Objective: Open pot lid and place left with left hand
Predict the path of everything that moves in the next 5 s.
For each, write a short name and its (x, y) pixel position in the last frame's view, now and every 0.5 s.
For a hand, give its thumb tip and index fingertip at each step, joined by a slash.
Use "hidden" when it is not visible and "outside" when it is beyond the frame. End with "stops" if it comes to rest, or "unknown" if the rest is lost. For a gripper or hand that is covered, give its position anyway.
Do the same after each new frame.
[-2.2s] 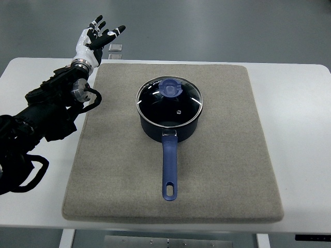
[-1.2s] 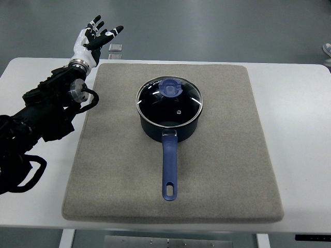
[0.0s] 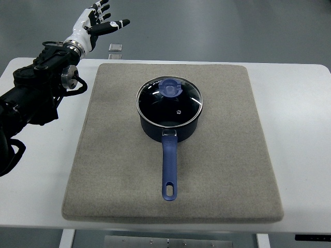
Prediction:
white and black robot hand: (129, 22)/(108, 1) (148, 35)/(140, 0) (162, 66)/(185, 25) (144, 79)/(183, 52) (142, 82)/(187, 62) (147, 86)/(197, 73) (141, 99)/(188, 85) (137, 99)/(184, 87) (142, 99)/(188, 89) (144, 97)/(190, 88) (148, 95)/(193, 86)

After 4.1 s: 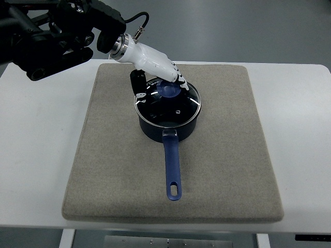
glass pot lid with blue knob: (168, 102) (168, 102) (168, 102) (168, 102) (168, 102) (167, 102) (167, 100) (168, 92) (156, 84) (125, 86) (94, 87)
white and black robot hand: (142, 99)/(188, 89) (145, 97)/(191, 88) (148, 94)/(193, 86) (148, 94)/(192, 86) (146, 97)/(188, 89) (150, 96)/(185, 92) (155, 93)/(183, 90) (157, 87)/(183, 83) (146, 80)/(168, 76) (116, 82)/(136, 76) (88, 85)/(106, 78)

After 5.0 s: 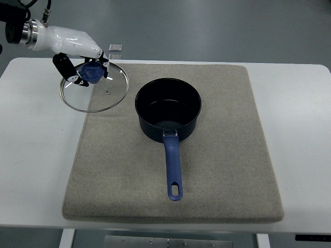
glass pot lid with blue knob: (94, 87) (98, 101) (101, 111) (104, 115) (106, 117) stops
white and black robot hand: (87, 85)/(105, 77) (91, 100)/(109, 93) (95, 110)/(112, 103) (98, 114)/(114, 106) (98, 117)/(120, 105) (96, 120)/(127, 100) (104, 78)/(132, 42) outside outside outside (108, 2)/(87, 0)

